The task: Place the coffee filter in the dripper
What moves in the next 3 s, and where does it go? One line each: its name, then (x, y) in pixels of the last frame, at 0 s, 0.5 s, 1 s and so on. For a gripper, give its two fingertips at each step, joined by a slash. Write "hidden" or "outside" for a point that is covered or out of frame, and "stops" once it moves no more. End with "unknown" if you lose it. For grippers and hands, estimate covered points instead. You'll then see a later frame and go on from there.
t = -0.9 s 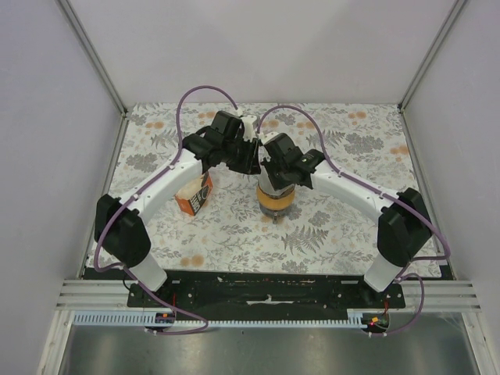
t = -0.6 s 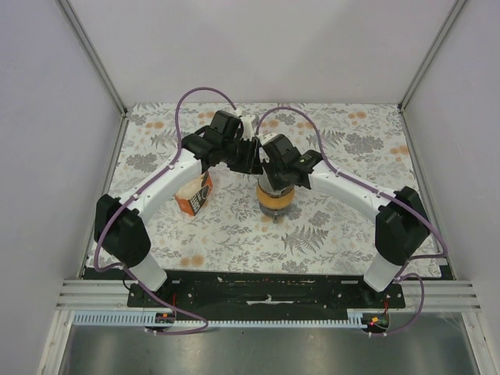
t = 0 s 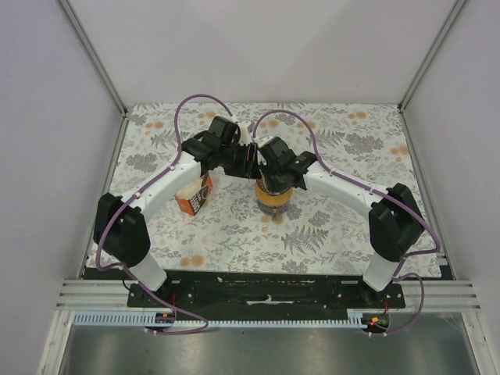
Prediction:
robot's left gripper: (249, 175)/(261, 177) (253, 175)/(263, 177) (250, 174)/(262, 176) (247, 169)/(260, 171) (246, 171)/(260, 172) (240, 161)/(254, 163) (177, 130)/(197, 128)
robot's right gripper: (273, 186)/(273, 186) (276, 185)/(276, 185) (272, 179)/(273, 178) (271, 176)/(272, 176) (266, 179)/(266, 179) (273, 166)/(276, 164) (335, 151)/(364, 150)

